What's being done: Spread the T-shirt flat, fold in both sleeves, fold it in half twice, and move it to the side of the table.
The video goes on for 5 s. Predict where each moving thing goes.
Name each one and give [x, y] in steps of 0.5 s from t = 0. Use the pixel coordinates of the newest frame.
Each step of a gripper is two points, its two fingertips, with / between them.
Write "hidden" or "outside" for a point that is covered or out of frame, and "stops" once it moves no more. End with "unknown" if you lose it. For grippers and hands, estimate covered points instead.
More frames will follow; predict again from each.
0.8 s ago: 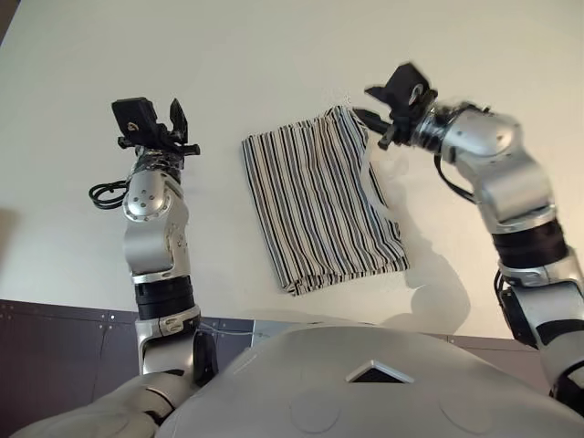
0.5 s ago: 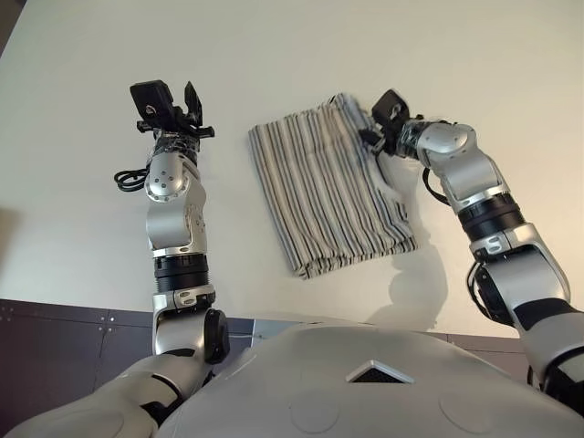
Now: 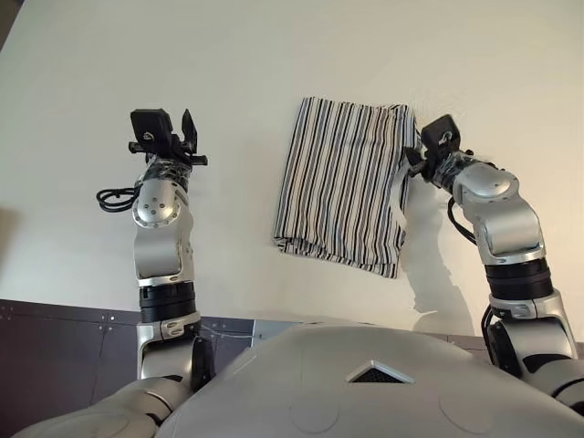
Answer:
striped T-shirt: [346, 184] [348, 180] [349, 177] [350, 174] [351, 172] [351, 172] [354, 174] [359, 177] [360, 170] [361, 166] [474, 150]
left gripper: [161, 111]/[187, 109] [211, 129]/[235, 140] [242, 171]/[256, 168] [273, 214]/[277, 196] [292, 237]/[291, 215] [294, 233]/[296, 220] [294, 204]/[298, 200] [292, 157]/[298, 163] [307, 116]/[316, 127] [227, 64]/[248, 71] [202, 46]/[225, 41]
right gripper: [403, 147]/[418, 132] [399, 152]/[413, 140] [408, 185]/[419, 184] [418, 218]/[425, 229] [417, 237]/[422, 253] [399, 237]/[405, 248] [402, 214]/[408, 217] [419, 174]/[423, 169] [421, 148]/[428, 138] [356, 161]/[368, 141] [466, 85]/[482, 62]

